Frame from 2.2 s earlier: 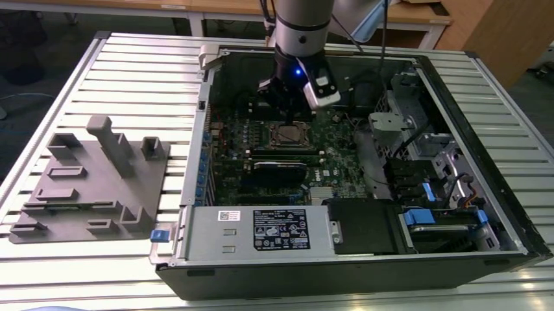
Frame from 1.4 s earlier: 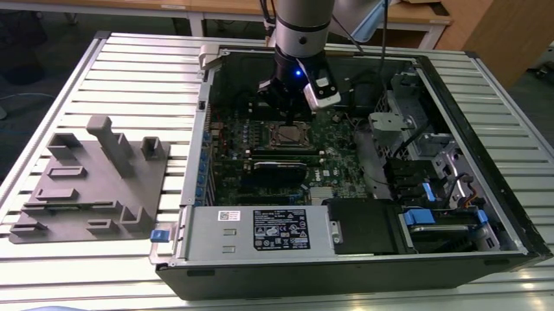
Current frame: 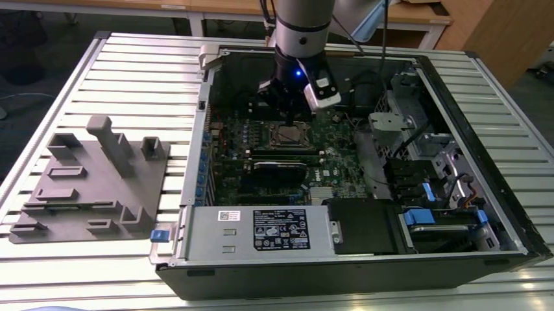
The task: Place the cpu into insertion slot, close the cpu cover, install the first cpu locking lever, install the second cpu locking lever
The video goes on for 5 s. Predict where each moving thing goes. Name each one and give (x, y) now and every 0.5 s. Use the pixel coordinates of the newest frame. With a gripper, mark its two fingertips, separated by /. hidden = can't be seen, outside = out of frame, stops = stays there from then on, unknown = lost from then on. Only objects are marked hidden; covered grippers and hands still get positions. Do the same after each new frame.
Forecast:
gripper: (290, 123)/(290, 123) (290, 122)/(290, 122) (290, 123)/(290, 123) (290, 124)/(290, 124) (290, 126)/(290, 126) (291, 129)/(290, 129) (291, 131)/(291, 131) stops

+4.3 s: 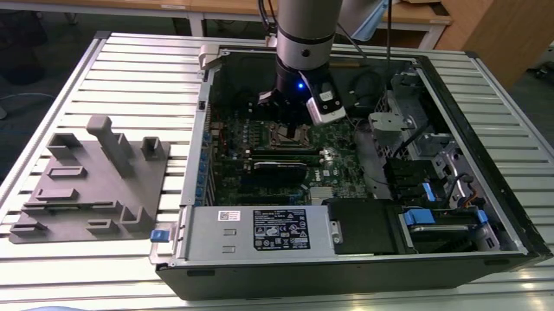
gripper: (291, 134)/(291, 134) (291, 134)/(291, 134) (291, 134)/(290, 134) (290, 134)/(290, 134) (288, 135)/(288, 135) (285, 137)/(285, 137) (283, 139)/(283, 139) (283, 141)/(282, 141) stops

